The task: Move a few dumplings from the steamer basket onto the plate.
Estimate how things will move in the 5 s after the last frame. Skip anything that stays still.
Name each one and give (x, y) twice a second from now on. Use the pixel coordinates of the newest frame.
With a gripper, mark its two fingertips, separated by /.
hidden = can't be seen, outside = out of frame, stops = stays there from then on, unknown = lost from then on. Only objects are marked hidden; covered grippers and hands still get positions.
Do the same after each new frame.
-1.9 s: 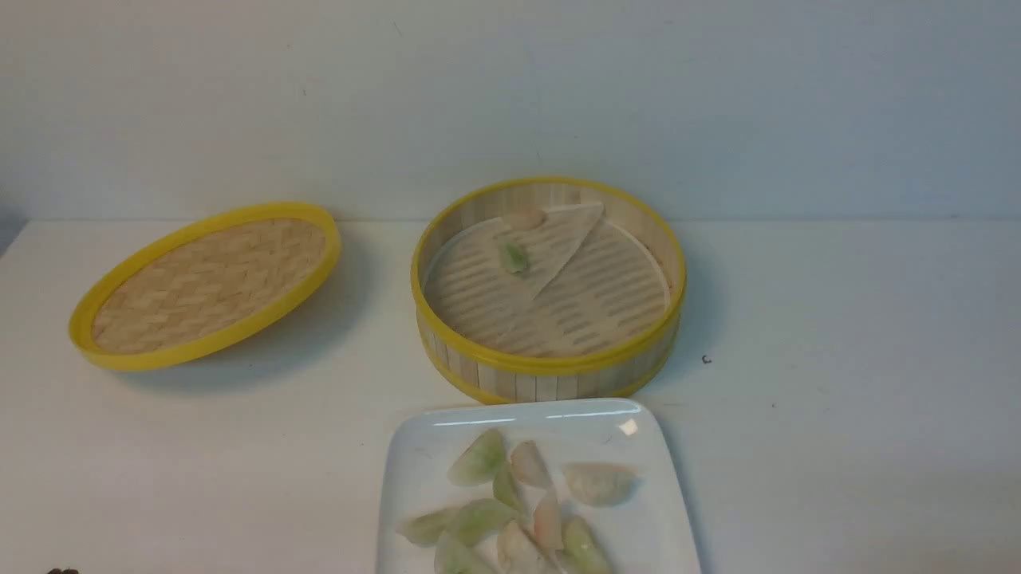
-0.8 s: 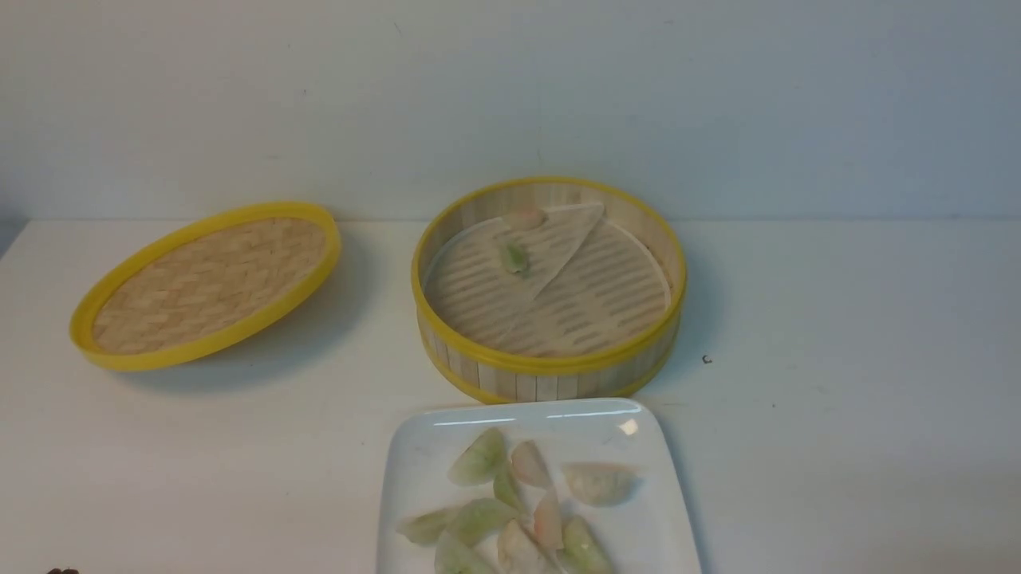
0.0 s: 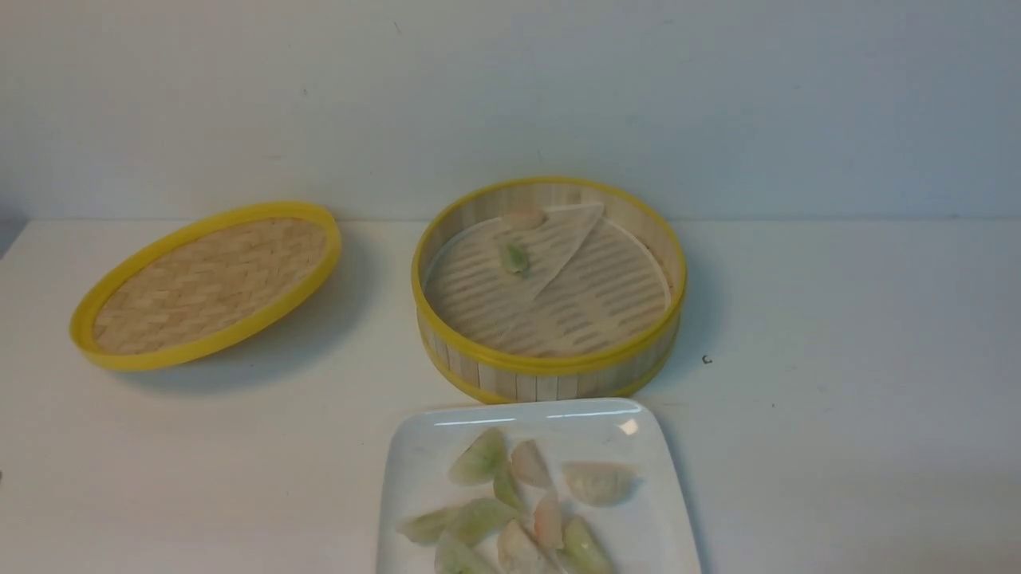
green dumpling: (514, 255) (514, 255) (514, 255) (514, 255) (514, 255) (502, 243) (486, 228) (473, 224) (474, 488) hidden hidden
robot's left gripper: outside outside (222, 229)/(222, 229) (442, 180)/(442, 180) (510, 223)/(534, 234) (487, 233)/(529, 254) (486, 242)/(501, 250) (475, 173)/(494, 180) (486, 521)/(504, 535) (502, 564)/outside (504, 306)/(507, 308)

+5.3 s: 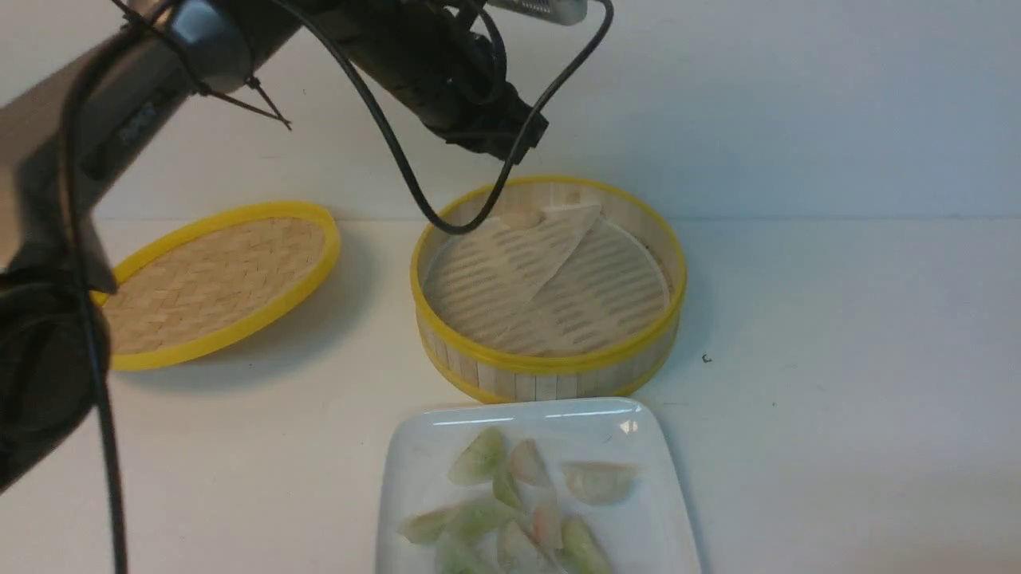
pale pink dumpling: (523, 217) (523, 217) hidden hidden hidden (514, 215) hidden hidden hidden hidden (513, 452)
robot's left gripper: (520, 152)/(521, 152) (534, 202)/(536, 204) (520, 200)/(541, 222) (509, 212)/(528, 233) (512, 219)/(512, 219) (523, 185)/(528, 191) (504, 201)/(529, 231) (498, 224)/(503, 230) (494, 192)/(500, 198) (473, 196)/(481, 202) (489, 478)/(496, 486)

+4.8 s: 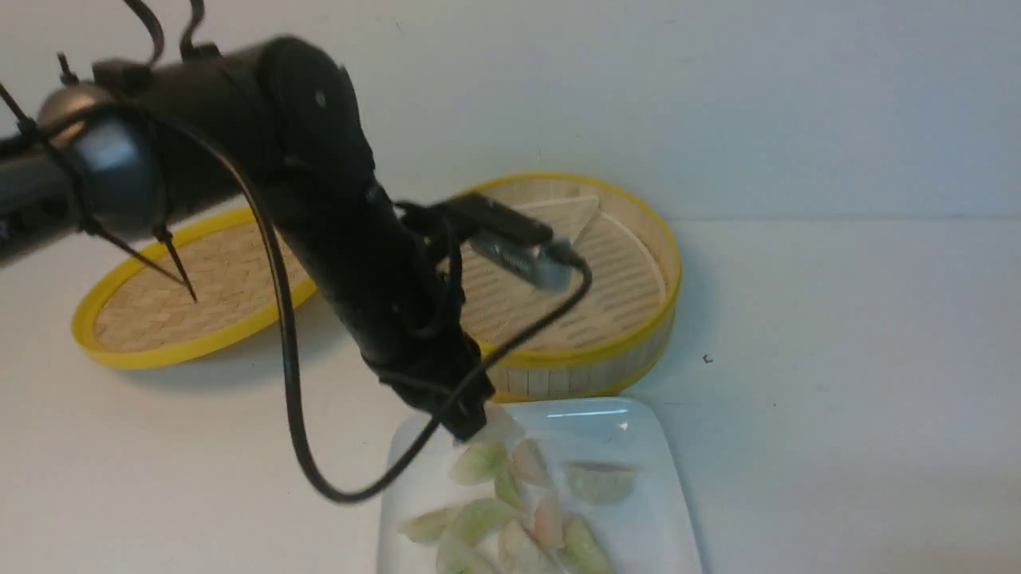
pale pink dumpling: (498, 424) (536, 493) (545, 512) stops
robot's left gripper: (460, 414)/(468, 421) (507, 481)/(529, 507) (471, 415)/(481, 424) (324, 365)/(324, 365) (231, 412)/(231, 412) (209, 375)/(209, 375) (91, 513)/(92, 513) outside stops

